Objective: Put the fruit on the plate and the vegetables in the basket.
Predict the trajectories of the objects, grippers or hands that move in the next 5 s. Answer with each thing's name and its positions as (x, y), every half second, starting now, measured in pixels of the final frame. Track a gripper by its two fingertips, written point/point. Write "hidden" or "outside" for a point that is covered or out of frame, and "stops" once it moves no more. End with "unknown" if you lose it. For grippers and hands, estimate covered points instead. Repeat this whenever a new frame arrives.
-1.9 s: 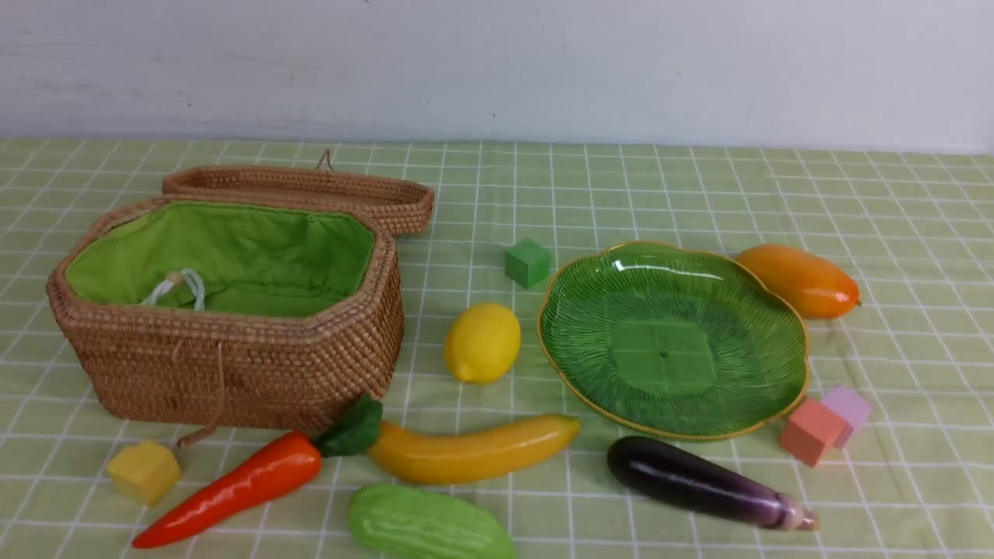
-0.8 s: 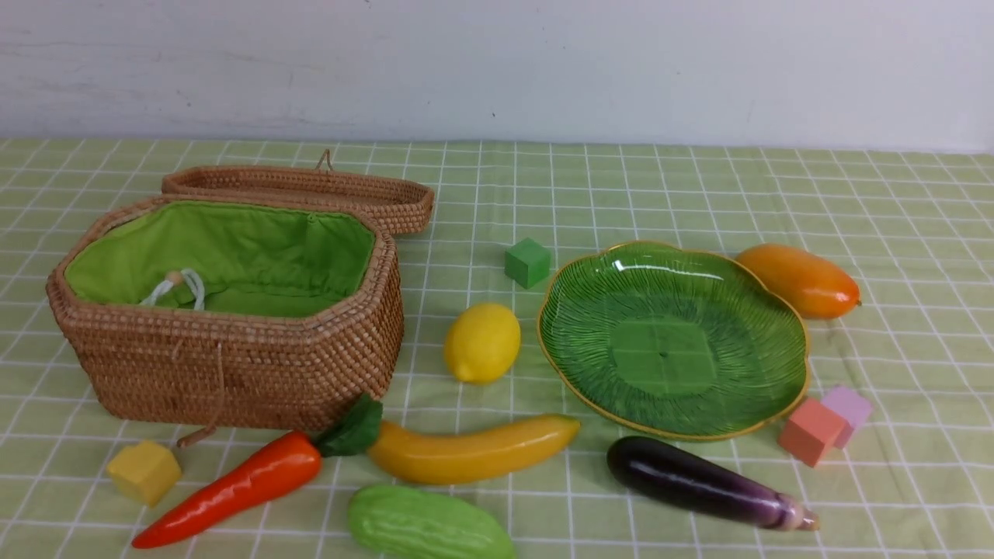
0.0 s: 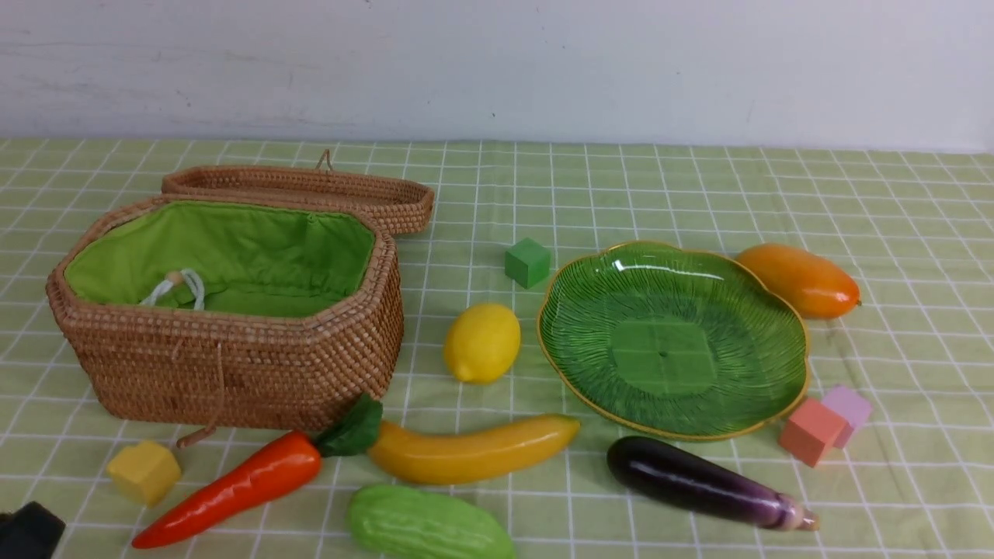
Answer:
robot's left gripper: (25, 536)/(51, 527) (3, 490)/(9, 483) (180, 450)/(180, 450) (227, 495)/(227, 495) (249, 476)/(255, 486) (225, 447)/(257, 505) (238, 450)/(269, 505) (247, 453)/(273, 498) (245, 462)/(265, 497) (234, 462)/(270, 518) (237, 457)/(274, 514)

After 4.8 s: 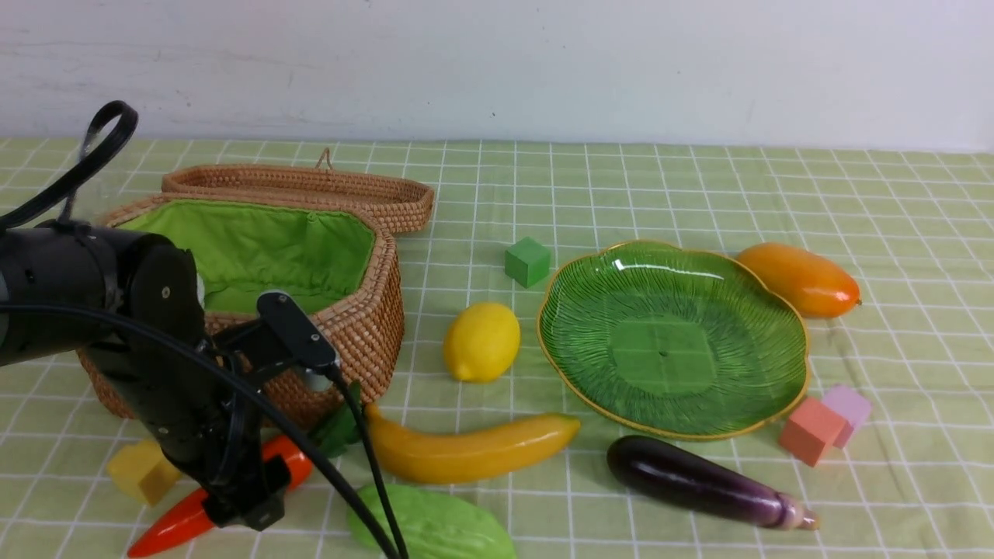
red-orange carrot: (248, 477) (248, 478) (250, 480) (248, 486) (238, 456) (223, 363) (208, 269) (199, 213) hidden hidden hidden
robot's left gripper: (235, 462)/(271, 519) (239, 454)/(271, 513) (247, 457)/(274, 514) (253, 475)/(270, 512) (223, 490)/(238, 531) (195, 229)/(220, 278) (203, 197)/(212, 243) (181, 167)/(214, 241) (334, 343)/(347, 362) (444, 499)/outside (447, 485)/outside

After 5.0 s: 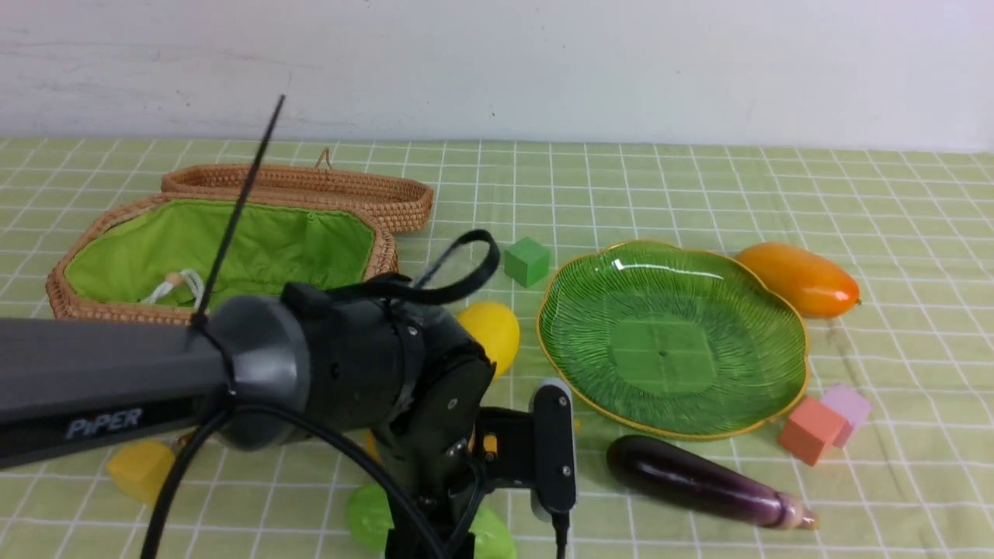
green bitter gourd: (432, 526) (428, 517) (415, 474) (299, 296) (231, 244) (236, 271) (256, 298) hidden hidden (256, 298) hidden
yellow banana: (469, 450) (469, 450) (469, 450) (469, 450) (469, 450) (469, 450) (469, 450) (469, 451) (470, 455) (539, 383) (641, 304)
robot's left gripper: (443, 490)/outside (439, 497)/outside (439, 464)/(440, 532) (292, 214)/(308, 278) (235, 229)/(251, 285) (198, 209)/(236, 274) (295, 261)/(328, 288) (477, 452)/(485, 481) (484, 446)/(493, 499) (500, 423)/(510, 462) (673, 267)/(701, 298)

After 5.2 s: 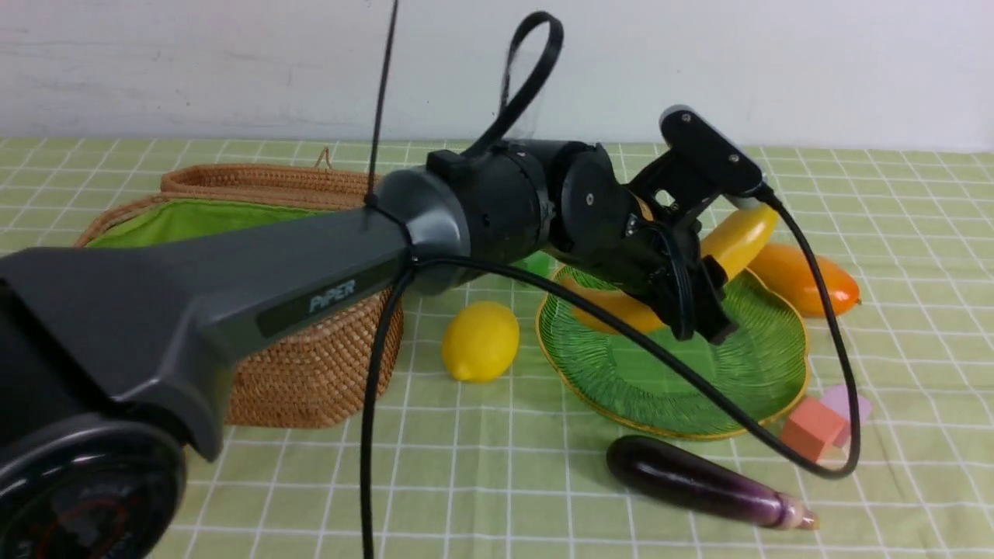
yellow banana: (676, 283) (662, 339) stops
yellow lemon: (481, 343) (481, 343) (481, 343) (481, 343) (481, 343) (479, 341) (476, 338) (467, 329) (514, 290) (641, 264) (645, 287)
robot's left gripper: (689, 275)/(717, 303) (684, 271)/(733, 317) (632, 279)/(645, 287) (521, 299)/(529, 304) (474, 283)/(534, 317) (463, 312)/(514, 348) (458, 313)/(511, 348) (446, 316)/(498, 348) (499, 246)/(555, 282) (636, 234)/(689, 272) (633, 242)/(691, 283)

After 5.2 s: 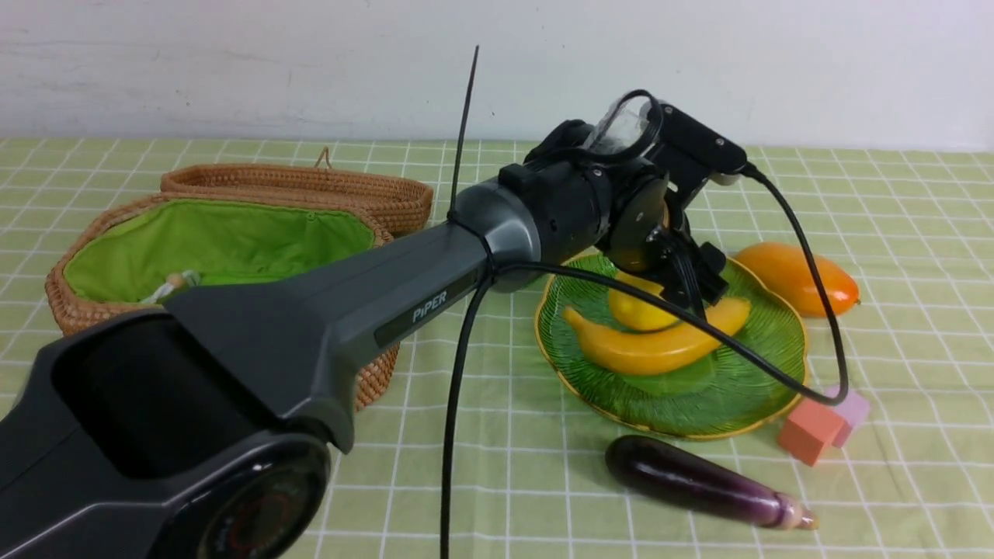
yellow lemon: (646, 297) (646, 276) (637, 303) stops
purple eggplant: (708, 483) (708, 483) (708, 483) (708, 483) (708, 483) (708, 483) (707, 485) (713, 492) (601, 411) (358, 203) (239, 165)
robot's left gripper: (635, 238)/(694, 279) (642, 215)/(668, 227) (529, 86)/(529, 86) (250, 392)/(250, 392) (153, 421)/(153, 421) (156, 425)/(156, 425) (159, 438)/(159, 438) (160, 444)/(160, 444) (154, 436)/(154, 436) outside outside
robot's right gripper: outside outside outside (865, 464)/(882, 447) (757, 523)/(787, 479) (724, 537)/(756, 479) (717, 543)/(743, 490) (730, 543)/(744, 508) (689, 531)/(702, 493) (332, 229)/(363, 197) (231, 212)/(262, 187)

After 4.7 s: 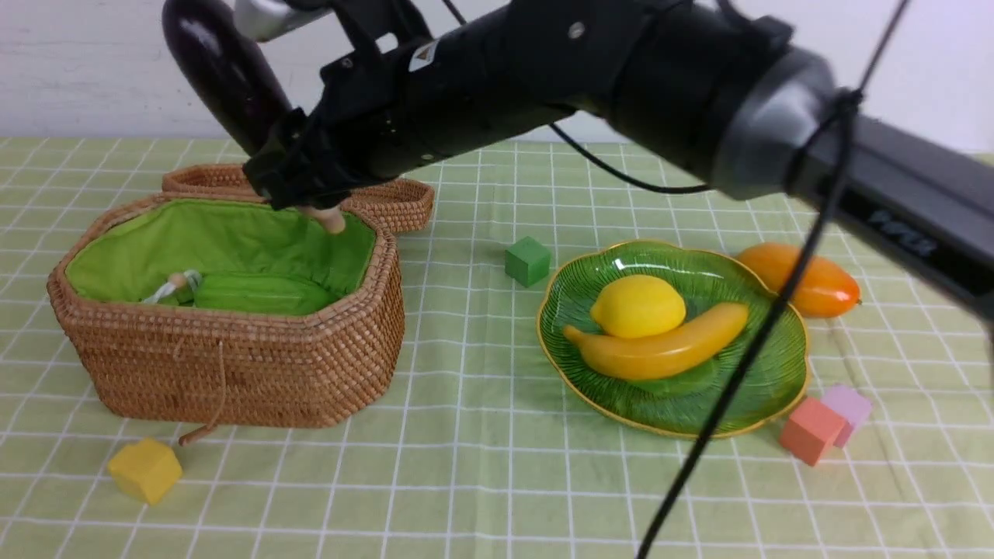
purple eggplant: (247, 101) (234, 208) hidden hidden hidden hidden hidden hidden hidden hidden hidden
orange mango: (797, 281) hidden (797, 281) (797, 281) (797, 281) (797, 281) (791, 278) (788, 275) (799, 271) (812, 265) (815, 262)
robot's left gripper: outside outside outside (138, 451)/(139, 452) (148, 397)/(150, 399) (145, 297)/(148, 300) stops
robot's right gripper: (259, 182)/(294, 157) (229, 230)/(272, 190) (429, 126)/(468, 93) (821, 121)/(823, 120) (826, 256)/(879, 235) (803, 275)/(848, 252) (776, 297)/(818, 277) (772, 295)/(812, 277) (778, 286)/(826, 277) (781, 286)/(840, 283) (785, 283)/(841, 279)

